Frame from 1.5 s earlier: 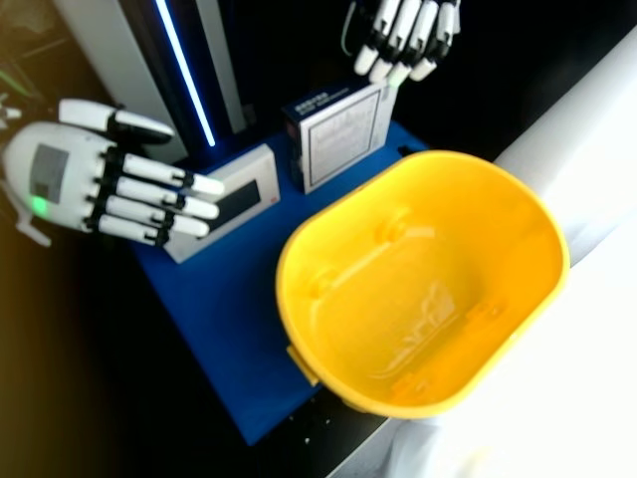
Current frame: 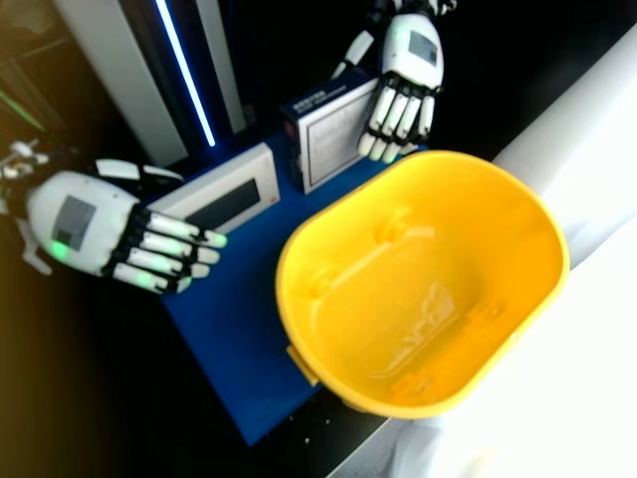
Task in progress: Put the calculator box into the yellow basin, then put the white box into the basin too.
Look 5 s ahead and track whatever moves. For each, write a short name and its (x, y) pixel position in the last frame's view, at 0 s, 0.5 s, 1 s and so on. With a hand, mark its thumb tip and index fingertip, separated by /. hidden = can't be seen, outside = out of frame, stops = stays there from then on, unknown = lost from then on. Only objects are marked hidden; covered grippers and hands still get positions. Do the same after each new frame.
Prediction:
blue and white calculator box: (339, 132) (339, 130) (340, 86) (356, 34) (391, 44) (433, 130) (439, 216) (432, 289) (429, 298) stops
white box with dark panel: (215, 203) (209, 196) (215, 173) (217, 169) (224, 171) (230, 184) (234, 181) (237, 173) (235, 137) (239, 88) (248, 56)
left robot hand: (183, 179)/(226, 240) (177, 196)/(215, 225) (173, 177)/(221, 205) (175, 178)/(222, 206) (184, 180)/(230, 208) (192, 188)/(236, 214) (198, 186)/(242, 212) (201, 181)/(245, 207) (190, 154)/(241, 174) (182, 107)/(243, 120) (179, 72)/(251, 86)
right robot hand: (332, 79)/(362, 153) (339, 82)/(352, 136) (361, 34)/(364, 88) (358, 0)/(370, 38) outside (460, 58)/(487, 142) (448, 142)/(475, 211) (431, 177)/(555, 250) (468, 104)/(583, 112) (519, 74)/(617, 37) (557, 99)/(635, 70)

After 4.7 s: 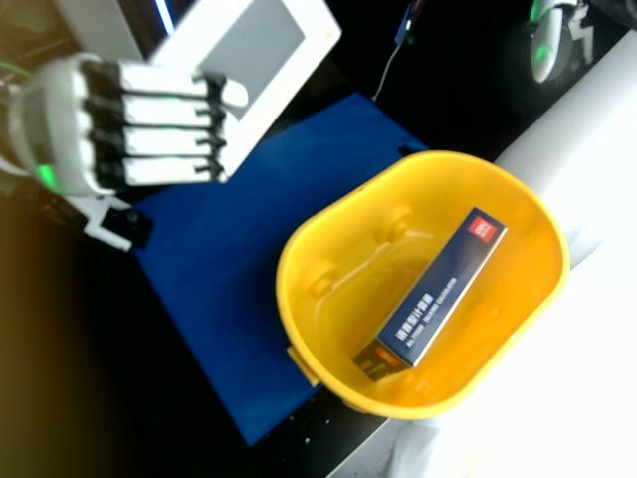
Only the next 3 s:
white box with dark panel: (242, 66) (275, 65) (350, 102) (407, 174) (415, 267) stops
left robot hand: (179, 85)/(246, 96) (204, 85)/(278, 98) (287, 121)/(360, 138) (366, 149)/(466, 179) (390, 162)/(577, 203) (336, 137)/(468, 158) (282, 113)/(358, 113)
right robot hand: (540, 80)/(635, 35) (551, 109)/(635, 88) (536, 129)/(635, 124) (526, 135)/(635, 149) (522, 140)/(635, 174) (532, 102)/(604, 115) (543, 63)/(570, 56)

